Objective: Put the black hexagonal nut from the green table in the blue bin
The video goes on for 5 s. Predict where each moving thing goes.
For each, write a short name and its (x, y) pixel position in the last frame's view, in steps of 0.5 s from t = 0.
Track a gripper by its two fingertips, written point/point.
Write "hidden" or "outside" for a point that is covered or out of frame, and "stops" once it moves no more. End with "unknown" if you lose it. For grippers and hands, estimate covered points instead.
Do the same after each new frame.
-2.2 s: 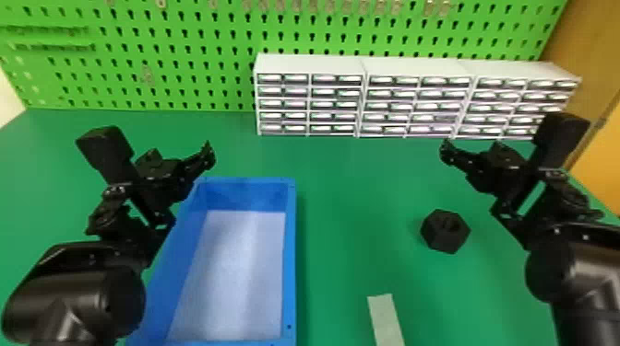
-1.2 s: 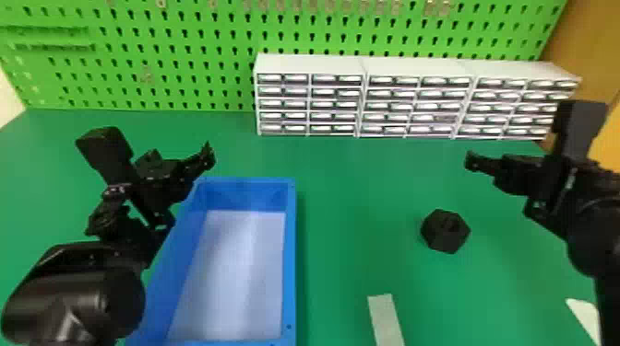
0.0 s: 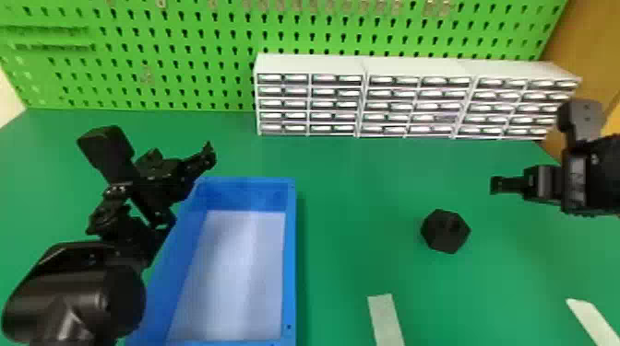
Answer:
robot's right gripper: (493, 189)/(546, 196) (490, 190)/(541, 198) (472, 196)/(519, 202) (458, 203)/(504, 208) (456, 210)/(502, 215) (458, 216)/(503, 221) (458, 220)/(503, 225) (456, 220)/(501, 225) (453, 223)/(498, 228) (452, 225)/(496, 229) (449, 228)/(493, 232)

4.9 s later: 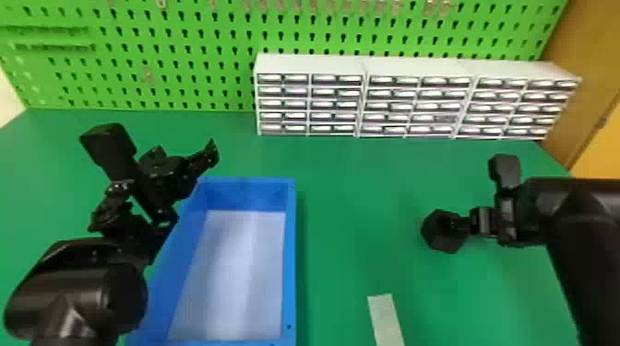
black hexagonal nut: (445, 231) (444, 233) (449, 234) (453, 231) (453, 229) (445, 195) (434, 153) (389, 143) (334, 141) (280, 139) (244, 168)
robot's left gripper: (166, 147)/(213, 142) (166, 147)/(213, 142) (166, 148)/(213, 142) (166, 148)/(213, 142) (166, 148)/(213, 142) (166, 149)/(213, 143) (165, 149)/(212, 143) (163, 149)/(209, 143) (159, 149)/(206, 143) (156, 147)/(203, 141) (148, 146)/(196, 139)
robot's right gripper: (449, 227)/(493, 231) (449, 231)/(493, 235) (451, 232)/(485, 234) (457, 232)/(470, 233) (457, 230)/(470, 230) (467, 203)/(474, 203) (448, 156)/(456, 155) (415, 107)/(423, 107) (363, 98)/(371, 97) (292, 123)/(299, 121) (250, 161)/(257, 158)

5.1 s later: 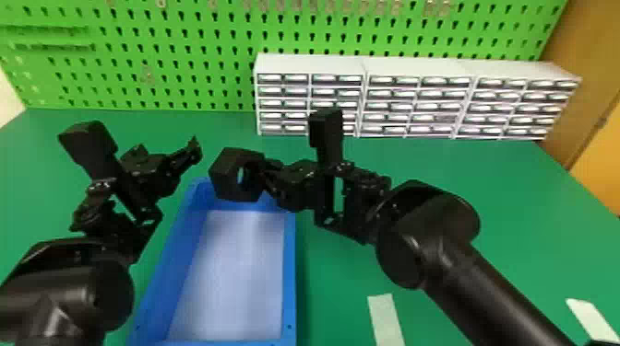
black hexagonal nut: (237, 175) (225, 193) (224, 215) (224, 222) stops
robot's left gripper: (147, 146)/(195, 139) (148, 144)/(195, 137) (148, 143)/(195, 137) (148, 143)/(196, 136) (148, 142)/(196, 136) (144, 144)/(192, 137) (130, 154)/(179, 146) (120, 165)/(168, 155) (122, 165)/(170, 155) (123, 159)/(173, 151) (120, 152)/(170, 144)
robot's right gripper: (246, 166)/(253, 162) (231, 186)/(238, 182) (222, 198)/(247, 183) (222, 201)/(248, 184) (236, 193)/(262, 178) (310, 162)/(336, 153) (411, 160)/(440, 160) (490, 177)/(522, 183) (551, 178)/(584, 191) (522, 171)/(549, 184) (507, 163)/(532, 175)

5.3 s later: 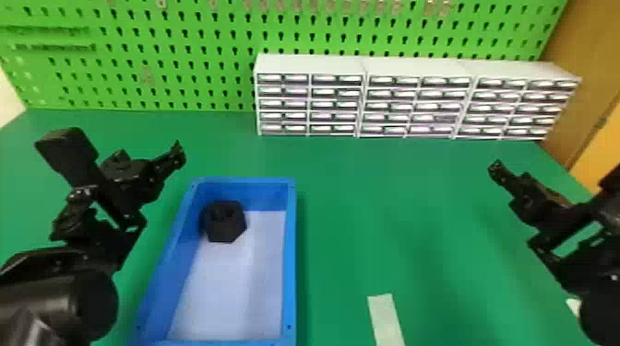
robot's left gripper: (130, 151)/(179, 144) (156, 164)/(201, 155) (150, 165)/(191, 151) (149, 163)/(191, 151) (145, 163)/(188, 151) (141, 163)/(185, 151) (140, 163)/(184, 151) stops

